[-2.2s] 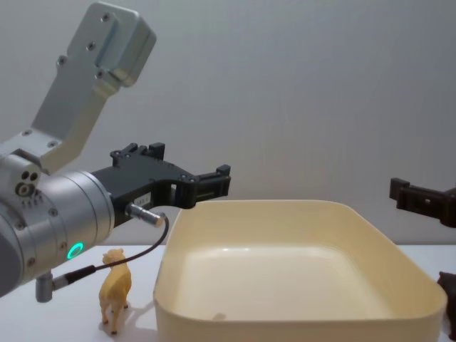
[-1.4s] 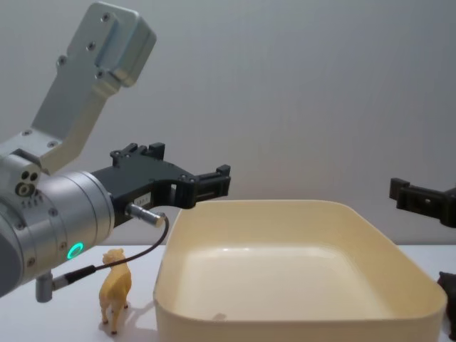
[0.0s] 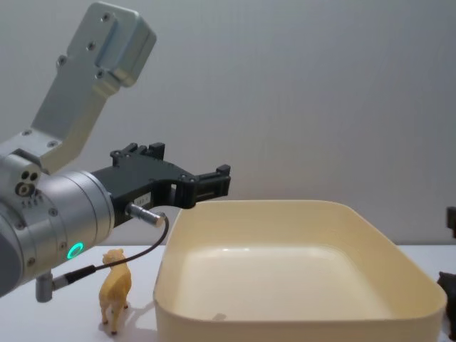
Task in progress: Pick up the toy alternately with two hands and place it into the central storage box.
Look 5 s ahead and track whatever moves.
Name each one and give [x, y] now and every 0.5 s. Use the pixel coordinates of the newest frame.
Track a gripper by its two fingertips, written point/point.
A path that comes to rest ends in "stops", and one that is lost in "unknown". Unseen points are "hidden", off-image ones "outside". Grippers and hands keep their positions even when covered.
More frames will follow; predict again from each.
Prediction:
orange striped toy tiger: hidden hidden hidden hidden hidden hidden hidden [455, 219] [432, 150] [373, 117] [316, 152]
right gripper: [449, 217]/[455, 217] outside outside outside outside outside outside outside [420, 160]/[437, 156] [358, 125]/[381, 122] [302, 133]/[336, 129]

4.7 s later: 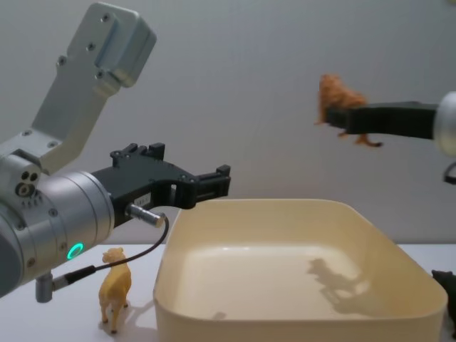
orange striped toy tiger: [344, 110] [297, 180] [260, 242] [261, 275] [261, 294] stops
right gripper: [329, 117]/[352, 115] [283, 144]/[325, 139] [248, 165]/[304, 158] [255, 164]/[310, 157] [283, 167]/[338, 162] [343, 178]/[401, 175] [390, 201]/[447, 199] [423, 238]/[455, 234] [438, 270]/[455, 265] [439, 290]/[455, 283] [439, 298]/[455, 291]

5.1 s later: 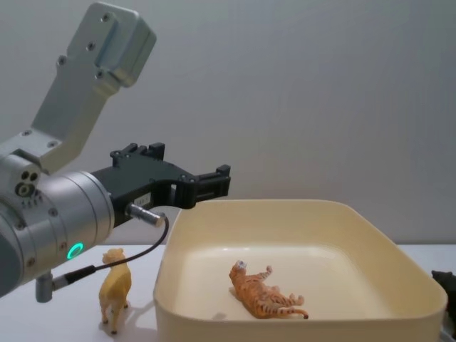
black toy panther: [452, 299] [446, 277] [425, 238] [383, 209] [340, 180] [320, 240] [317, 287] stops
left gripper: [224, 180]/[157, 153] [224, 180]/[157, 153] [224, 180]/[157, 153] [224, 180]/[157, 153] [224, 180]/[157, 153] [224, 180]/[157, 153] [224, 180]/[157, 153] [224, 180]/[157, 153] [224, 180]/[157, 153] [214, 191]/[147, 166] [175, 215]/[104, 197]
right gripper: [439, 299]/[455, 292] [433, 278]/[453, 273] [411, 235]/[432, 233] [369, 204]/[389, 203] [327, 173]/[346, 173] [276, 183]/[315, 185] [251, 194]/[303, 198] [268, 172]/[320, 175] [299, 147]/[353, 146] [329, 142]/[384, 138] [340, 140]/[393, 135]

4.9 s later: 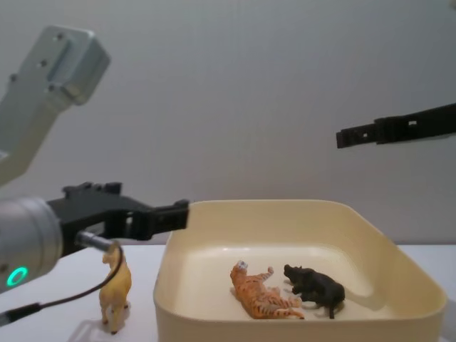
yellow toy animal: [115, 287] [115, 287] [115, 287] [115, 287] [114, 287] [112, 286] [111, 285] [111, 265] [122, 225] [156, 179] [187, 164]
left gripper: [184, 214]/[114, 193] [138, 222]/[63, 211] [136, 243]/[64, 228] [134, 264]/[65, 245] [132, 273]/[77, 256] [130, 279]/[90, 267] [129, 285]/[104, 277] [127, 266]/[107, 260] [137, 227]/[119, 221] [170, 180]/[152, 175] [201, 164]/[184, 160]

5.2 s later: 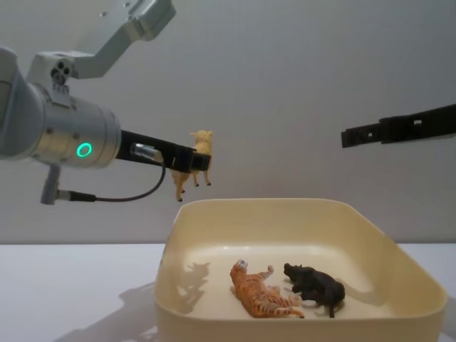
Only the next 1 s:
yellow toy animal: [193, 162] [272, 256] [271, 256]
left gripper: [207, 162]/[190, 159] [222, 165]/[170, 155] [228, 165]/[172, 155]

